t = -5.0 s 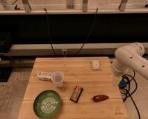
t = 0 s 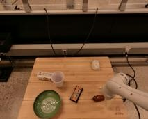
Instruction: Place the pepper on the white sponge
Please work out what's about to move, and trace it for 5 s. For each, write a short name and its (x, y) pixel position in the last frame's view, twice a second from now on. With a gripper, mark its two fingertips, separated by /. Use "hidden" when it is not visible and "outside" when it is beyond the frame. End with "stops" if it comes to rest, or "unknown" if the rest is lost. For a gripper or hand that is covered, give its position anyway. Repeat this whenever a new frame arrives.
dark red pepper: (100, 98) (100, 96) (100, 93) (99, 91) (99, 88) (99, 86) (98, 83) (98, 81) (98, 79) (97, 76) (97, 74)
robot's right gripper: (106, 106)/(97, 90) (105, 106)/(97, 91) (103, 103)/(99, 96) (101, 95)/(100, 93) (101, 92)/(100, 90) (100, 87)/(99, 86) (99, 84)/(98, 83) (98, 82)/(97, 81) (98, 80)/(97, 79) (97, 78)/(96, 76) (97, 75)/(96, 74)

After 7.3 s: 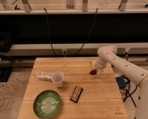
dark red pepper: (96, 72) (95, 71) (94, 71) (92, 71) (91, 71) (91, 71) (91, 71) (92, 71) (92, 72) (92, 72) (93, 68)
robot's right gripper: (97, 75)/(94, 70) (98, 76)/(93, 69) (98, 77)/(92, 69) (99, 78)/(92, 68) (99, 79)/(91, 68) (99, 79)/(91, 68) (98, 79)/(91, 68) (97, 80)/(89, 69) (95, 80)/(88, 70) (93, 76)/(90, 72) (93, 71)/(92, 70)

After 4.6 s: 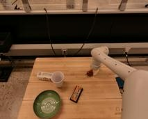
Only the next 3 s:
dark red pepper: (92, 72) (93, 67) (94, 64) (94, 62) (95, 61) stops
robot's right gripper: (92, 74)/(91, 72) (93, 70)/(92, 69) (94, 66)/(94, 66) (95, 65)/(95, 64) (97, 67)/(94, 61) (99, 67)/(93, 57) (99, 67)/(93, 57)

